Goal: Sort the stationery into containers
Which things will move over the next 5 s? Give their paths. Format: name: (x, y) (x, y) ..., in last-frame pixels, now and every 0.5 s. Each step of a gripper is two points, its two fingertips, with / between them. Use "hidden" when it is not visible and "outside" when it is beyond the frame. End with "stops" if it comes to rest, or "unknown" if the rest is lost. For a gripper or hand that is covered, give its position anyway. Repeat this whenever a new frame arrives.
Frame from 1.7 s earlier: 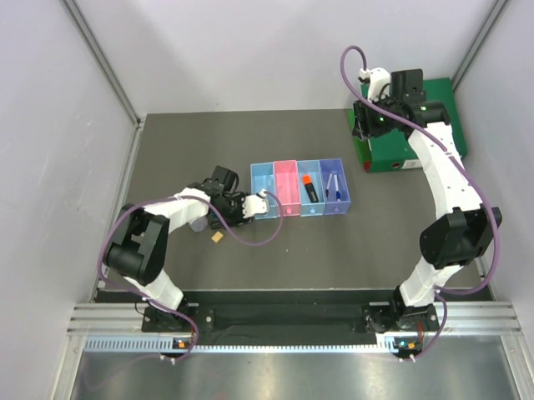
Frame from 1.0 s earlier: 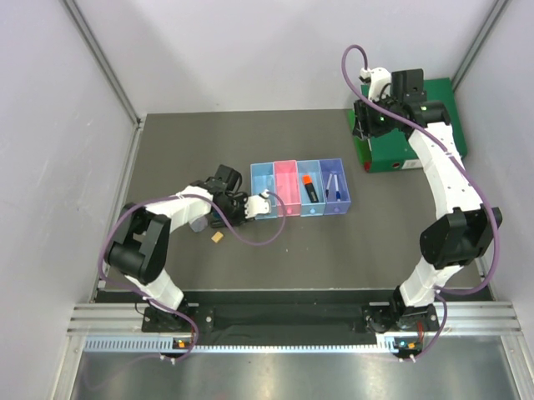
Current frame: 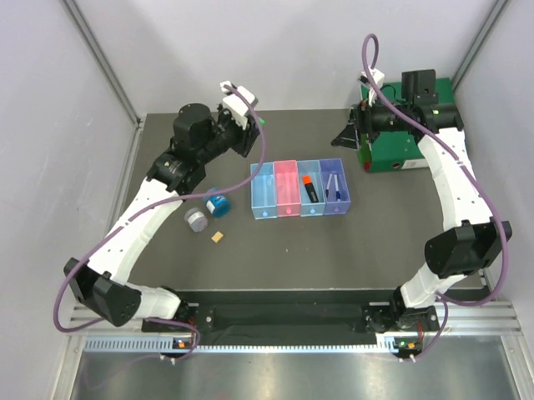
green-capped black highlighter: (255, 136) (281, 113) (302, 108) (304, 107) (307, 116) (308, 139) (309, 162) (311, 181) (314, 189) stops
robot's left gripper: (255, 122)/(262, 128) (277, 89)/(284, 90) (303, 93)/(310, 95) (302, 94)/(309, 96) (274, 110)/(299, 120) (225, 151)/(248, 171) (221, 183)/(235, 210) (219, 184)/(232, 211) (213, 182)/(227, 208) (209, 179)/(224, 204) (209, 179)/(225, 204)
robot's right gripper: (332, 143)/(344, 132) (313, 131)/(323, 117) (292, 132)/(302, 115) (295, 124)/(297, 121) (298, 133)/(300, 131) (307, 160)/(308, 159) (307, 187)/(309, 186) (307, 195)/(310, 193) (306, 195)/(311, 192) (308, 193)/(313, 188) (310, 208)/(314, 202)

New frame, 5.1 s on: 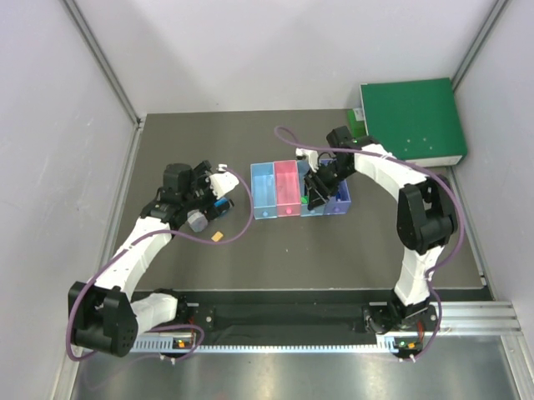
robot's left gripper: (209, 179)/(225, 204) (210, 179)/(225, 204) (210, 179)/(225, 204) (210, 179)/(226, 203) (209, 179)/(225, 203) (197, 178)/(218, 194) (195, 174)/(212, 190) (193, 181)/(202, 200) (186, 181)/(186, 208) (189, 203)/(181, 230) (190, 212)/(181, 237)
robot's right gripper: (309, 209)/(313, 202) (305, 202)/(310, 194) (306, 201)/(311, 193) (306, 188)/(312, 179) (305, 180)/(312, 171) (309, 166)/(326, 146) (320, 168)/(338, 149) (322, 172)/(340, 153) stops

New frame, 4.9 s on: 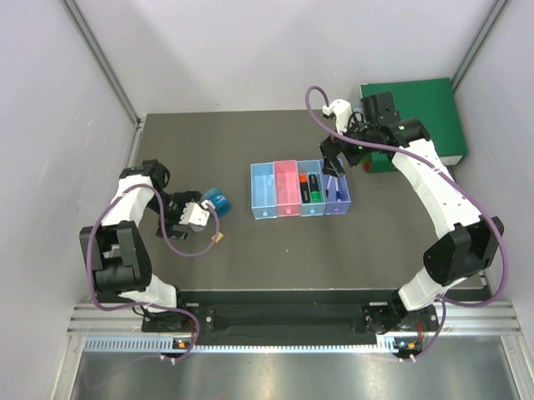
small clear plastic jar: (196, 219) (197, 222) (197, 225) (199, 227) (208, 216) (221, 199) (249, 185) (286, 174) (288, 171) (291, 164) (294, 160)
robot's left gripper: (190, 212)/(180, 238) (195, 208)/(187, 233) (197, 209)/(189, 234) (198, 215)/(190, 240) (198, 224)/(192, 241) (209, 188)/(205, 207) (263, 172)/(258, 184) (292, 160)/(292, 163) (291, 153)/(291, 155) (292, 145)/(292, 146) (296, 147)/(297, 146)
robot's right gripper: (324, 171)/(343, 152) (325, 173)/(344, 154) (326, 176)/(344, 157) (326, 175)/(344, 157) (325, 176)/(344, 157) (316, 183)/(330, 165) (298, 180)/(307, 164) (293, 181)/(294, 173) (294, 180)/(291, 176) (296, 176)/(293, 172) (299, 170)/(296, 166)

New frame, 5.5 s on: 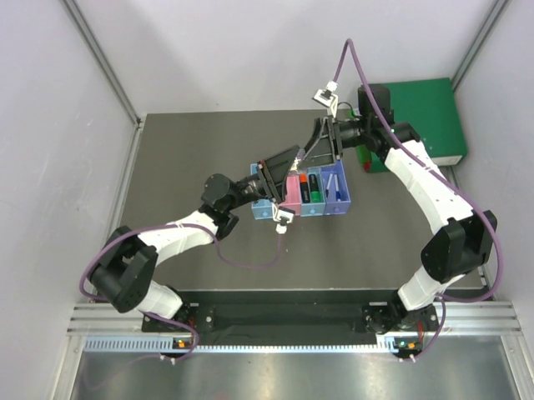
small clear plastic jar: (297, 161) (297, 161) (293, 161) (294, 162) (296, 162) (299, 164) (301, 170) (298, 174) (296, 177) stops
robot's left gripper: (299, 149)/(300, 148) (298, 147)/(299, 146) (294, 144)/(295, 144) (269, 140)/(271, 147) (263, 125)/(269, 156) (284, 147)/(286, 182) (294, 159)/(290, 187) (297, 162)/(292, 188) (296, 167)/(290, 193) stops
robot's right gripper: (298, 166)/(295, 163) (297, 164)/(295, 162) (297, 164)/(294, 163) (297, 164)/(295, 163) (300, 164)/(300, 161) (307, 174)/(311, 166) (308, 180)/(313, 169) (303, 185)/(307, 171) stops

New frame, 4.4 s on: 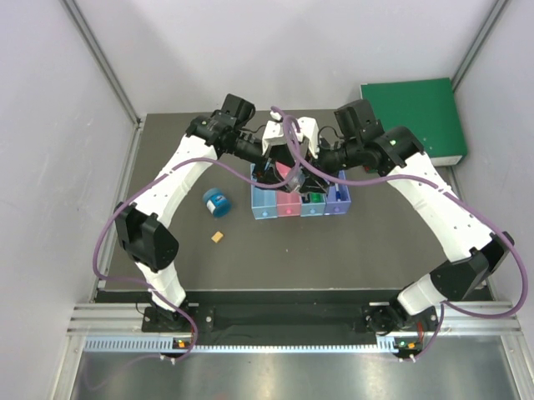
small clear plastic jar: (295, 179) (294, 179) (294, 178) (294, 178) (291, 179) (269, 177) (261, 174) hidden hidden hidden hidden
robot's left gripper: (297, 168)/(291, 190) (297, 169)/(292, 189) (297, 167)/(292, 189) (298, 169)/(293, 188) (296, 170)/(292, 188) (265, 165)/(263, 183) (256, 165)/(254, 182) (260, 162)/(257, 180) (261, 163)/(258, 180) (262, 165)/(258, 182) (267, 159)/(262, 181)
robot's right gripper: (300, 189)/(304, 174) (300, 187)/(304, 173) (300, 188)/(303, 173) (299, 187)/(303, 172) (297, 194)/(303, 164) (309, 181)/(321, 151) (332, 164)/(352, 140) (335, 164)/(356, 140) stops

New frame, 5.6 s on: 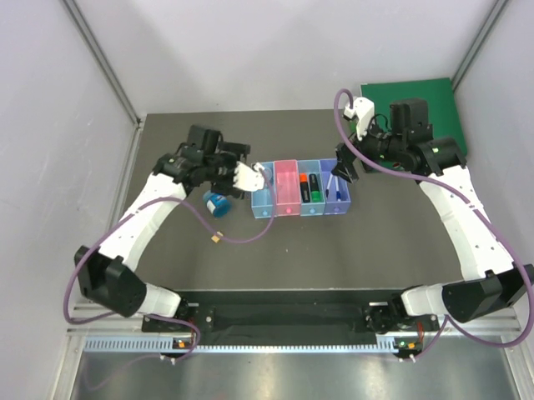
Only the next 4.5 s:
robot's left gripper: (240, 154)/(237, 183) (221, 212)/(227, 236) (210, 212)/(222, 233) (203, 185)/(204, 211) (211, 185)/(202, 209) (212, 189)/(202, 211) (217, 187)/(208, 210) (221, 189)/(211, 210) (221, 193)/(213, 210) (226, 185)/(218, 204)
robot's right gripper: (334, 171)/(353, 148) (333, 171)/(353, 148) (334, 171)/(355, 148) (335, 173)/(355, 150) (336, 177)/(356, 155) (336, 179)/(356, 158) (335, 180)/(354, 160) (335, 180)/(354, 160) (335, 180)/(354, 160) (331, 182)/(349, 162)

